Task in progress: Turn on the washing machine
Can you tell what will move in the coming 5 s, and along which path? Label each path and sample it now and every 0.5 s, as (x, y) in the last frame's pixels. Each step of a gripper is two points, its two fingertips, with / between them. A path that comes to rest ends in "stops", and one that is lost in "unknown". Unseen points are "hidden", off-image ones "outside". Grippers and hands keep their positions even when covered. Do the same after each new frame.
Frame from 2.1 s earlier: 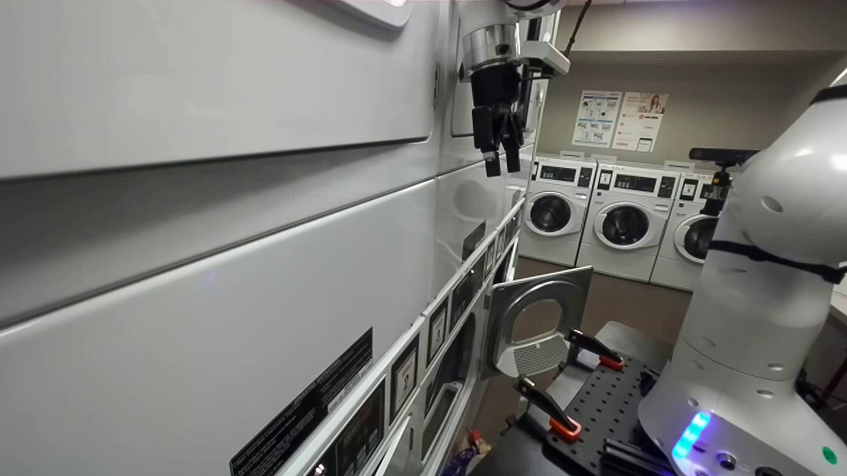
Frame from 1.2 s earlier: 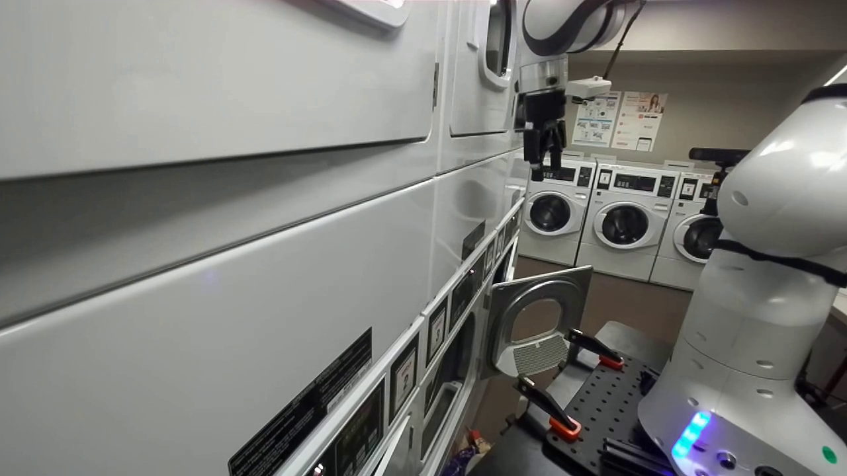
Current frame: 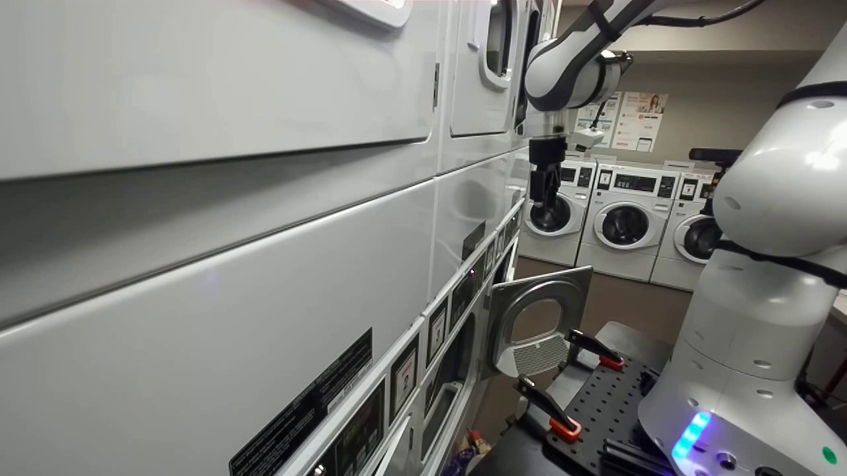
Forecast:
gripper: (549, 208)/(539, 217) (533, 248)/(529, 260) (529, 284)/(527, 296) (522, 298)/(523, 313) (523, 301)/(524, 317) (519, 321)/(520, 333) (508, 325)/(507, 328) (494, 322)/(494, 322) (480, 313)/(480, 313) (486, 314)/(486, 314) (493, 321)/(493, 321)

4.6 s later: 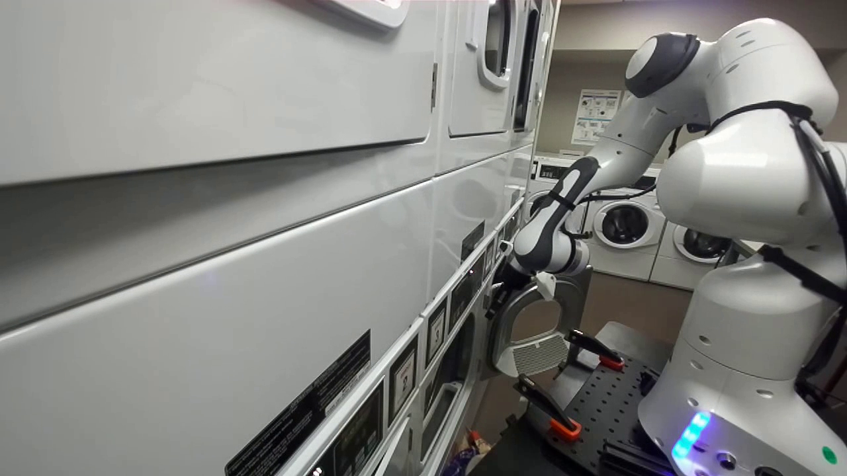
gripper: (489, 317)/(488, 317) (493, 321)/(493, 322) (489, 324)/(489, 324) (477, 320)/(477, 321) (472, 314)/(472, 314) (467, 302)/(466, 302) (470, 306)/(470, 306) (479, 322)/(479, 322) (479, 324)/(479, 324) (478, 326)/(478, 326) (465, 313)/(465, 314)

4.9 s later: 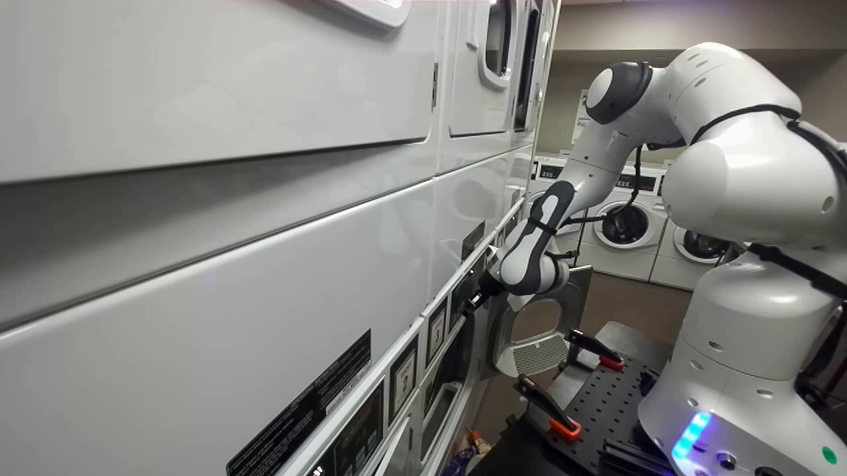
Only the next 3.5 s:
gripper: (467, 316)/(467, 316) (465, 310)/(465, 310) (465, 319)/(465, 319) (466, 325)/(466, 325) (476, 341)/(476, 341) (493, 337)/(493, 338) (514, 333)/(514, 333) (524, 330)/(524, 330)

